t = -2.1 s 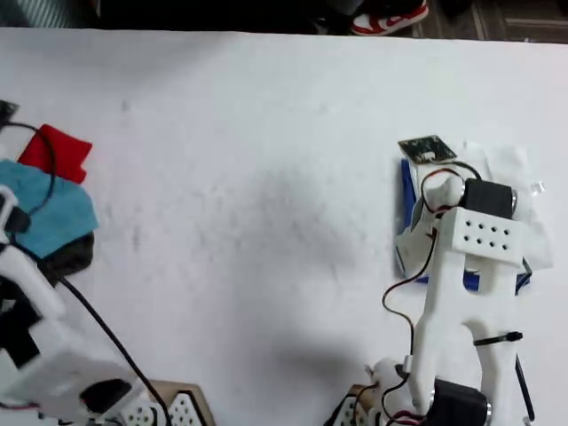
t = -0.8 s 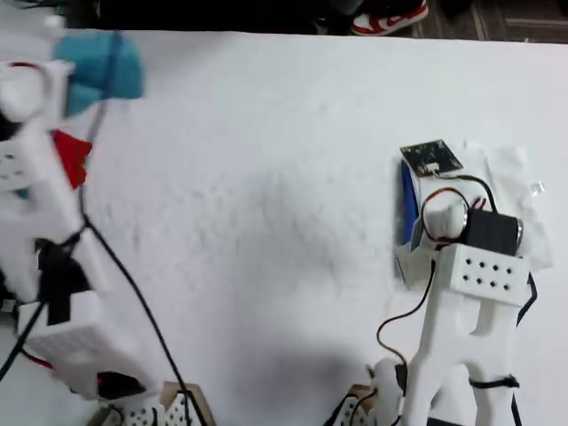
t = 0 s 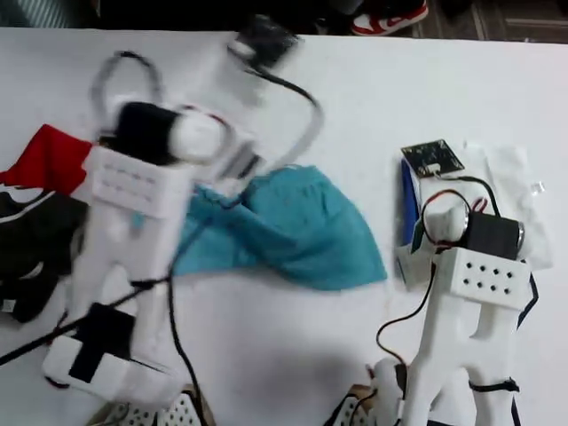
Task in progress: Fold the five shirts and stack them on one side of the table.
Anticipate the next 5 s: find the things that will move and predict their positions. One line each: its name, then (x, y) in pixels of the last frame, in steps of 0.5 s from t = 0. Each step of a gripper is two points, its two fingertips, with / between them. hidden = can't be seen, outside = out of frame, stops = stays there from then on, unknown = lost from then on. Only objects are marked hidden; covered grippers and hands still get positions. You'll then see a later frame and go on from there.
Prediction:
teal printed shirt: (243, 226) (243, 226) (243, 226) (241, 226) (239, 226) (234, 220) (246, 214) (260, 217) (264, 226) stops
left gripper: (246, 197)/(217, 184) (43, 172)/(13, 176) (26, 182)/(6, 182) (22, 184)/(4, 184) (22, 184)/(4, 184) (64, 204)/(42, 194) (110, 232)/(95, 220) (154, 254)/(146, 244) (203, 267)/(190, 251) (264, 280)/(246, 253) (273, 268)/(261, 250)
right gripper: (416, 243)/(426, 247) (364, 253)/(377, 257) (350, 266)/(368, 271) (345, 272)/(359, 276) (342, 277)/(349, 279) (338, 215)/(345, 217) (332, 158)/(340, 156) (334, 133)/(342, 129) (352, 129)/(359, 128) (360, 130)/(367, 130) (361, 130)/(368, 130)

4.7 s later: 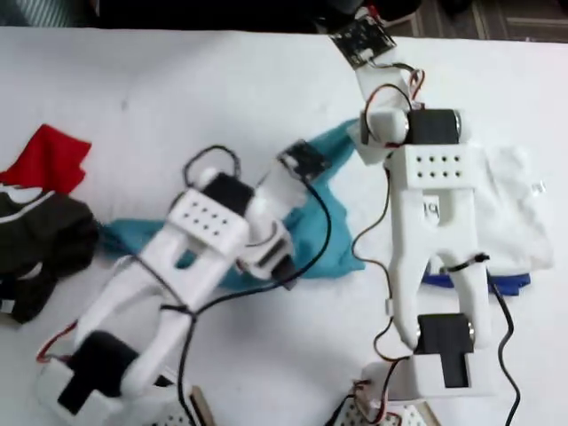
teal printed shirt: (264, 229) (264, 229) (261, 229) (261, 229) (261, 229) (261, 229) (259, 231) (257, 235) (256, 234) (254, 229) (253, 219)
left gripper: (292, 287)/(272, 255) (261, 256)/(254, 247) (229, 245)/(222, 238) (267, 278)/(257, 264) (266, 287)/(259, 275) (255, 279)/(249, 271) (221, 290)/(217, 268) (216, 301)/(213, 268) (214, 295)/(204, 266) (222, 258)/(204, 236) (234, 189)/(216, 171)
right gripper: (359, 130)/(366, 130) (362, 130)/(369, 130) (366, 132)/(373, 132) (366, 133)/(373, 133) (366, 135)/(373, 135) (366, 139)/(373, 139) (370, 149)/(377, 149) (390, 160)/(398, 160) (388, 153)/(395, 153) (380, 144)/(387, 144) (382, 125)/(389, 125)

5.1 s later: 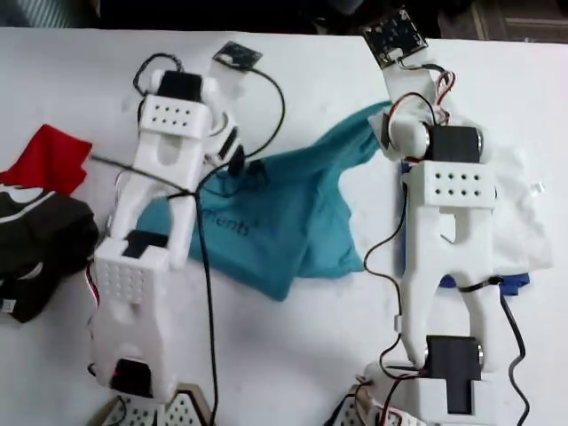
teal printed shirt: (253, 217) (250, 218) (250, 218) (250, 218) (251, 216) (256, 208) (268, 183) (270, 188) (276, 218) (282, 263) (274, 265)
left gripper: (237, 174)/(219, 157) (265, 223)/(248, 198) (293, 314)/(285, 287) (289, 304)/(281, 289) (280, 278)/(276, 272) (237, 220)/(230, 212) (119, 164)/(113, 156) (46, 146)/(42, 149) (6, 162)/(0, 168) (23, 207)/(6, 208) (55, 205)/(35, 204)
right gripper: (382, 121)/(390, 121) (376, 132)/(383, 132) (375, 138)/(382, 138) (375, 141)/(382, 141) (376, 142)/(383, 142) (386, 134)/(393, 133) (419, 96)/(431, 94) (475, 127)/(492, 132) (523, 196)/(544, 205) (525, 254)/(544, 261) (465, 211)/(483, 213)

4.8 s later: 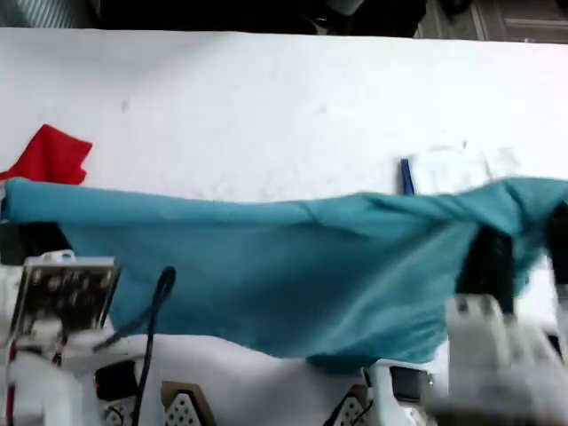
teal printed shirt: (280, 269) (266, 259) (257, 243) (265, 205) (267, 186) (270, 196) (273, 228) (275, 238) (278, 242) stops
left gripper: (38, 213)/(16, 213) (80, 192)/(64, 189) (120, 163)/(110, 157) (146, 103)/(138, 96) (151, 83)/(145, 78) (157, 102)/(151, 95) (153, 148)/(146, 142) (154, 192)/(146, 186) (150, 214)/(140, 205) (136, 217)/(117, 199) (126, 192)/(98, 178)
right gripper: (493, 226)/(513, 231) (423, 187)/(438, 187) (367, 142)/(377, 139) (366, 80)/(374, 78) (366, 53)/(374, 51) (370, 80)/(378, 79) (363, 172)/(371, 174) (359, 258)/(367, 262) (354, 286)/(365, 289) (348, 276)/(367, 281) (343, 237)/(364, 243)

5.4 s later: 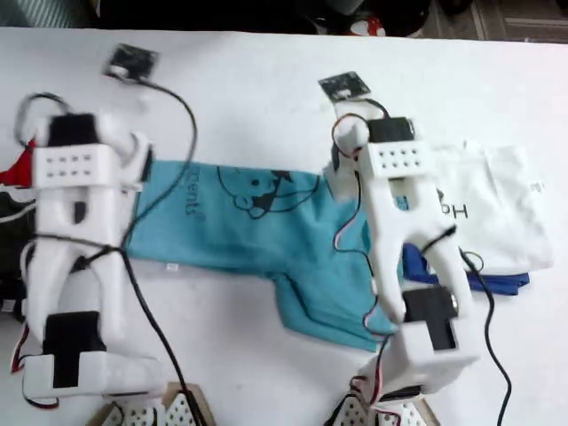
teal printed shirt: (278, 242) (278, 242) (278, 242) (278, 242) (278, 242) (278, 242) (278, 242) (276, 233) (268, 220) stops
left gripper: (146, 181)/(119, 178) (162, 223)/(154, 219) (151, 201)/(142, 197) (232, 244)/(225, 238) (313, 288)/(307, 279) (350, 340)/(347, 326) (356, 339)/(354, 332) (358, 299)/(355, 292) (335, 240)/(330, 233) (323, 218)/(317, 210) (309, 205)/(301, 197)
right gripper: (335, 185)/(352, 189) (347, 198)/(357, 201) (345, 187)/(355, 190) (406, 203)/(421, 202) (468, 218)/(486, 214) stops

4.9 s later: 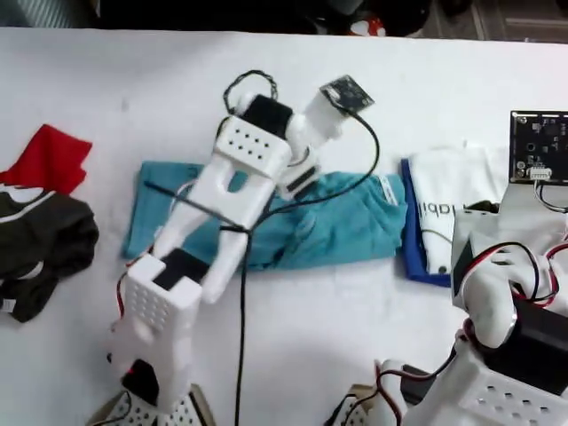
teal printed shirt: (265, 218) (265, 218) (265, 218) (265, 218) (265, 218) (265, 218) (265, 218) (265, 218) (256, 217) (237, 215) (228, 213)
left gripper: (306, 198)/(298, 190) (320, 234)/(313, 225) (303, 240)/(296, 231) (314, 238)/(307, 229) (321, 243)/(313, 234) (267, 226)/(249, 213) (189, 213)/(160, 196) (157, 222)/(128, 206) (149, 215)/(129, 205) (133, 200)/(126, 195) (139, 188)/(132, 182)
right gripper: (469, 218)/(487, 214) (464, 224)/(481, 220) (461, 228)/(478, 224) (461, 228)/(478, 224) (461, 228)/(478, 224) (461, 228)/(478, 224) (460, 231)/(476, 227) (457, 236)/(473, 233) stops

